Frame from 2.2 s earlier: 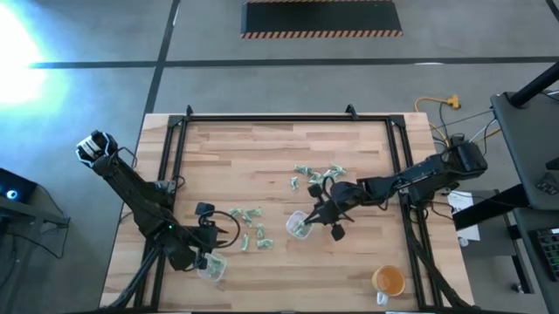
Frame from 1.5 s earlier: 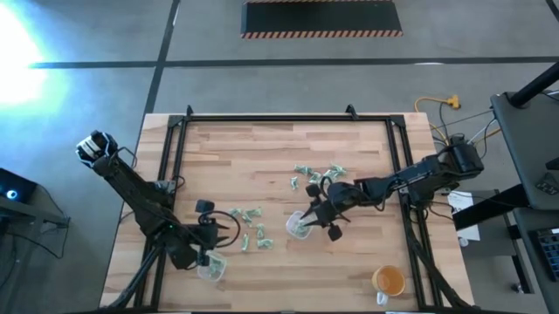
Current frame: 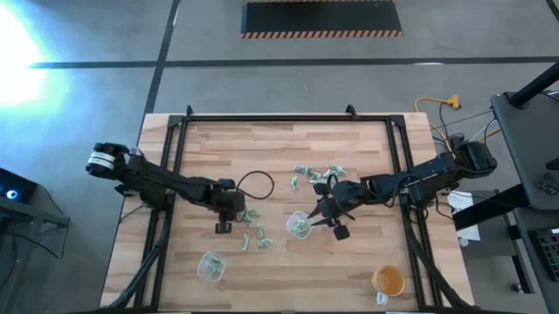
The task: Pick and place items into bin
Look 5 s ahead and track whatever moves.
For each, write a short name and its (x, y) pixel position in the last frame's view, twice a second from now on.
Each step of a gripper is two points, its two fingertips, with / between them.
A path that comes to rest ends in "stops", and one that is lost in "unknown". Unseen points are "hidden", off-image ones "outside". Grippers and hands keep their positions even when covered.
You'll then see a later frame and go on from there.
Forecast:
green wrapped candy: hidden hidden hidden (226, 225) (217, 243) (215, 260) (215, 266) stops
robot's left gripper: (236, 208)/(236, 214) (237, 208)/(237, 209) (234, 209)/(234, 209) (224, 225)/(224, 225) (214, 243)/(214, 243) (215, 263)/(215, 264) (213, 268)/(213, 268) (216, 262)/(214, 267) (231, 239)/(229, 244) (243, 209)/(242, 215) (243, 206)/(243, 212)
robot's right gripper: (311, 225)/(309, 219) (311, 224)/(309, 220) (312, 224)/(311, 221) (313, 224)/(312, 221) (313, 224)/(312, 221) (313, 224)/(312, 221) (314, 224)/(313, 221) (314, 224)/(313, 221) (314, 224)/(313, 221) (317, 213)/(316, 210) (332, 209)/(332, 207)

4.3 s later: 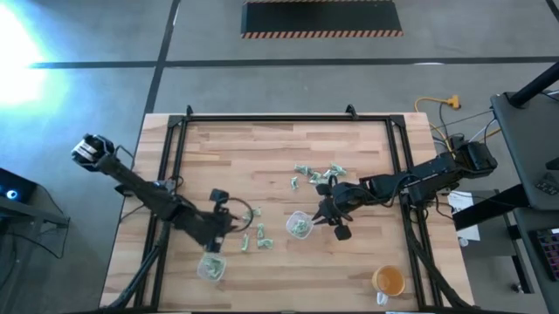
green wrapped candy: hidden (334, 213) (334, 213) (334, 213) (334, 213) hidden hidden (313, 212) (304, 215) (303, 218) (301, 221)
robot's left gripper: (240, 218)/(239, 224) (243, 206)/(243, 212) stops
robot's right gripper: (314, 224)/(313, 221) (327, 208)/(327, 205) (333, 210)/(333, 207) (334, 216)/(334, 209) (336, 218)/(337, 210) (339, 217)/(339, 215) (332, 214)/(332, 214) (312, 212)/(312, 211) (304, 214)/(304, 214) (297, 224)/(297, 224) (298, 227)/(296, 221)

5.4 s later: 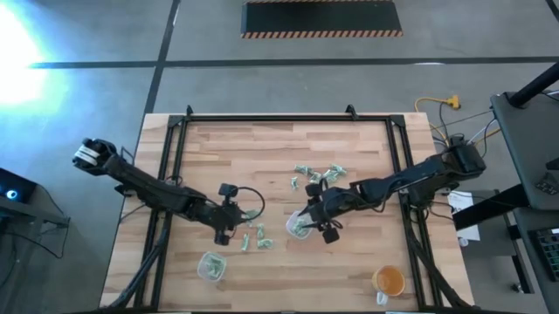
green wrapped candy: (253, 212) (253, 212) (253, 210) (253, 208) (253, 206) (242, 220) (231, 237) (220, 257) (218, 262) stops
robot's left gripper: (246, 214)/(246, 219) (252, 207)/(252, 212) (252, 207)/(252, 212) (252, 209)/(252, 210) (252, 203)/(252, 204) (239, 213)/(239, 214) (229, 234)/(229, 235) (218, 254)/(218, 255) (215, 266)/(215, 266) stops
robot's right gripper: (303, 225)/(300, 216) (310, 224)/(307, 216) (311, 224)/(308, 217) (311, 224)/(309, 217) (314, 223)/(312, 216) (321, 220)/(320, 215) (325, 223)/(324, 219) stops

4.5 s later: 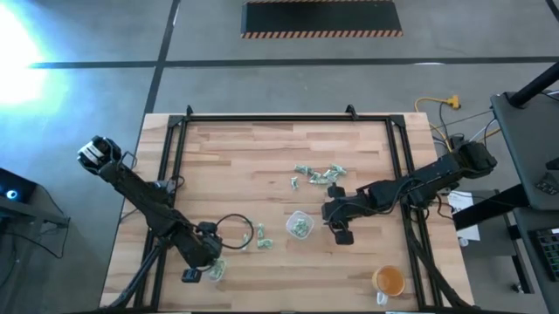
green wrapped candy: (320, 181) (320, 181) (320, 181) (320, 181) hidden hidden hidden hidden (320, 189) (314, 203) (306, 220)
robot's left gripper: (214, 264)/(214, 264) (214, 262)/(213, 265) (211, 245)/(211, 251) (227, 207)/(228, 213) (227, 190)/(229, 196) stops
robot's right gripper: (324, 223)/(324, 220) (324, 223)/(324, 220) (325, 209)/(325, 205) (324, 193)/(324, 189) (325, 183)/(325, 180) (322, 185)/(322, 182) (325, 183)/(325, 179) (326, 181)/(326, 181) (325, 184)/(325, 184) (313, 211)/(313, 211) (307, 222)/(307, 222)

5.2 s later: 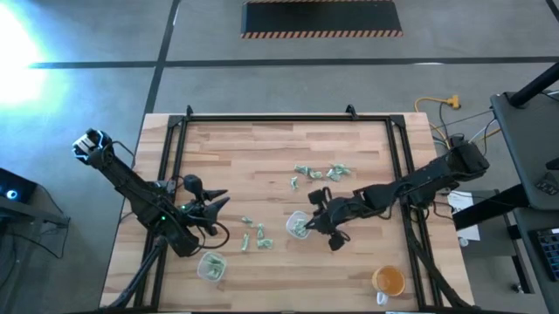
robot's left gripper: (227, 191)/(229, 196) (227, 191)/(228, 196) (227, 191)/(228, 196) (232, 206)/(232, 212) (243, 208)/(242, 214) (246, 210)/(244, 216) (247, 211)/(246, 216) (248, 214)/(246, 218) (246, 218)/(246, 219) (249, 214)/(249, 214) (244, 218)/(244, 218)
robot's right gripper: (304, 227)/(304, 227) (303, 222)/(303, 222) (303, 223)/(301, 217) (313, 218)/(312, 211) (324, 208)/(324, 203) stops

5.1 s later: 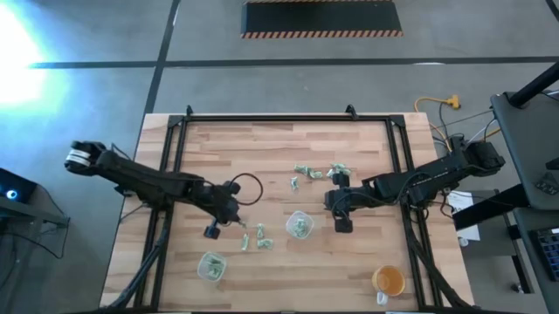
green wrapped candy: (240, 222) (226, 233) (215, 252) (214, 261) (215, 265) stops
robot's left gripper: (240, 220)/(240, 220) (225, 232)/(225, 232) (213, 249)/(213, 249) (215, 266)/(215, 266) (214, 264)/(214, 264) (215, 259)/(213, 264) (227, 226)/(226, 231) (231, 207)/(231, 212) stops
robot's right gripper: (325, 208)/(325, 205) (325, 208)/(325, 205) (325, 208)/(325, 205) (324, 208)/(324, 205) (323, 208)/(323, 205) (323, 207)/(323, 205) (328, 188)/(329, 186) (331, 178)/(332, 175) stops

